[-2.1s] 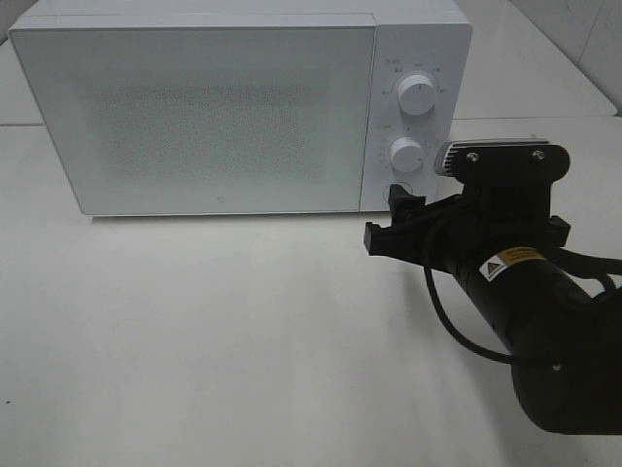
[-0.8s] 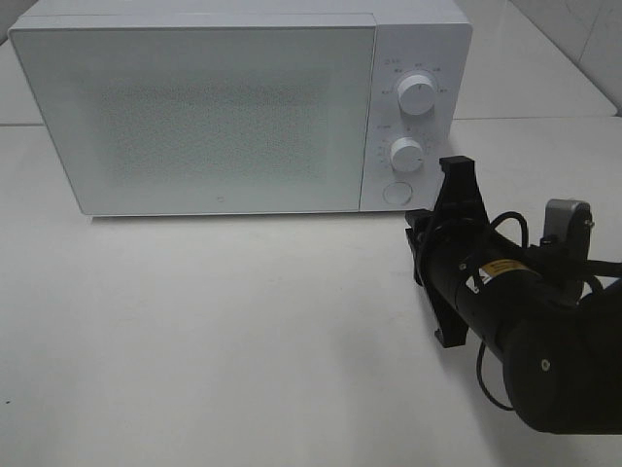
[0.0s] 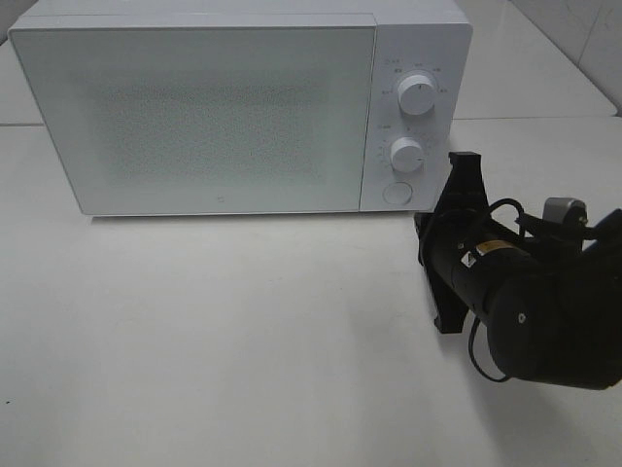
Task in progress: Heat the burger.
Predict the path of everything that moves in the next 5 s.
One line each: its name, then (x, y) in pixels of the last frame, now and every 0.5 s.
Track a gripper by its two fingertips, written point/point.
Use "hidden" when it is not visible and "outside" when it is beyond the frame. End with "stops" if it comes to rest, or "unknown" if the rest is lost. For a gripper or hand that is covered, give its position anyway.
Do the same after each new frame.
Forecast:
white microwave door: (201, 118) (201, 118) (201, 118) (201, 118) (201, 118) (193, 130) (154, 192) (110, 228) (101, 233) stops
right gripper: (419, 220)/(419, 214) (398, 214)/(398, 208) (395, 198)/(395, 193) (395, 194)/(395, 188) (396, 195)/(396, 189) (393, 193)/(393, 188) (392, 193)/(392, 187) (395, 192)/(395, 186) (399, 203)/(398, 197) (389, 216)/(387, 202) (400, 242)/(390, 183)

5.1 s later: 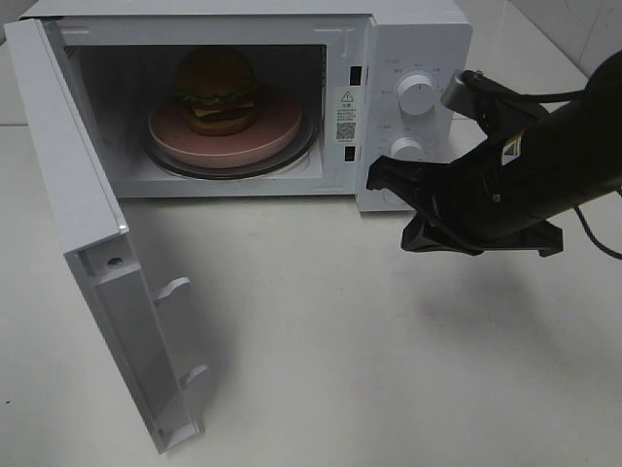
right gripper: (402, 247)/(391, 179) (420, 265)/(408, 203) (437, 272)/(430, 214) (454, 278)/(452, 226) (411, 257)/(413, 210) (368, 236)/(375, 194) (323, 217)/(331, 180) (292, 203)/(299, 168) (260, 190)/(267, 156) (241, 184)/(246, 151) (231, 179)/(237, 148)

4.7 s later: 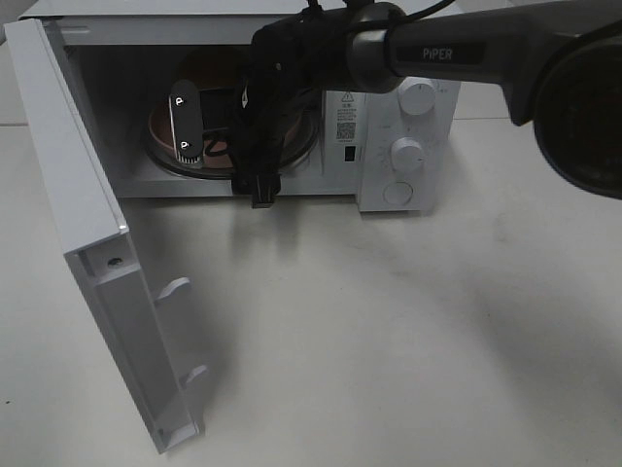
burger: (217, 91) (217, 91) (218, 93) (220, 94) (223, 95) (224, 105) (224, 118) (227, 123) (238, 131) (280, 147) (326, 162)
pink plate: (225, 126) (225, 126) (226, 128) (227, 129) (228, 131) (232, 143) (234, 157) (240, 164) (252, 173) (295, 195) (344, 216)
right gripper: (233, 182)/(239, 149) (230, 177)/(235, 147) (231, 168)/(232, 159) (232, 169)/(233, 160) (233, 170)/(234, 161) (244, 182)/(245, 173) (253, 194)/(254, 185) (263, 203)/(263, 194) (282, 217)/(281, 206) (332, 244)/(330, 232) (388, 276)/(384, 260)

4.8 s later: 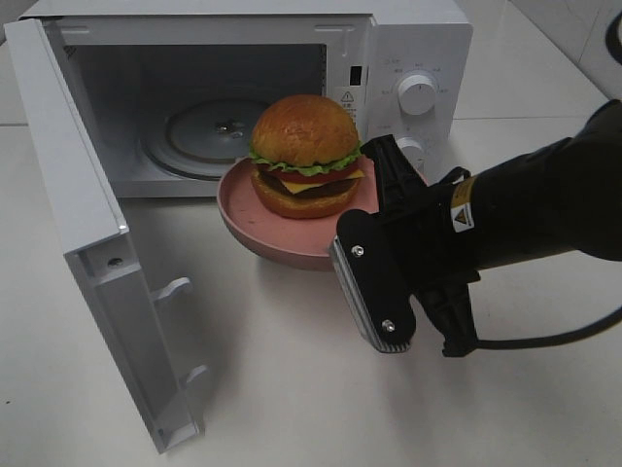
burger: (305, 157) (358, 170) (410, 183) (472, 182) (549, 176) hidden hidden hidden hidden hidden hidden
pink plate: (321, 207) (380, 229) (439, 250) (501, 251) (571, 241) (604, 223) hidden hidden hidden hidden hidden
right gripper: (363, 260)/(360, 247) (426, 300)/(420, 280) (490, 340)/(479, 314) (542, 348)/(532, 318) outside outside outside outside outside outside (603, 355)/(607, 338)

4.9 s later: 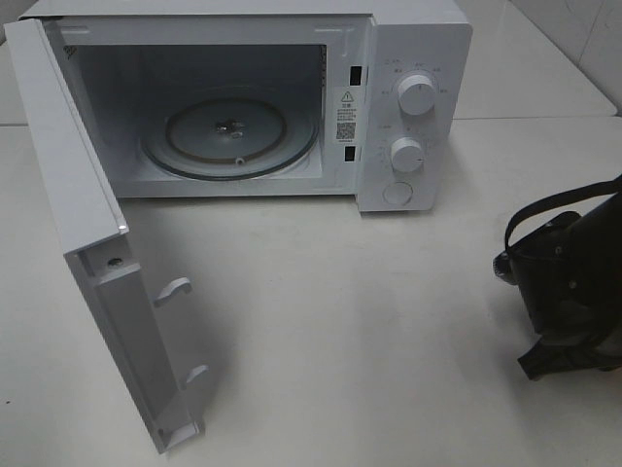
right gripper: (605, 355)/(607, 339) (595, 356)/(603, 335) (585, 358)/(599, 330) (571, 339)/(574, 303) (573, 323)/(573, 291) (572, 337)/(558, 308) outside outside outside outside outside

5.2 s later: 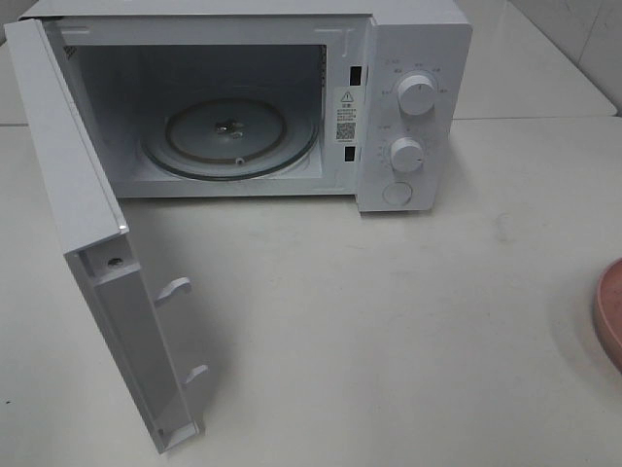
white microwave door: (101, 233) (101, 233) (101, 233) (101, 233) (101, 233) (101, 233) (101, 233) (116, 225) (168, 176) (198, 133) (201, 120)
left gripper: outside outside outside outside outside outside outside (69, 176)/(77, 182) (130, 153)/(137, 158) (203, 117)/(210, 121) (255, 107)/(263, 111)

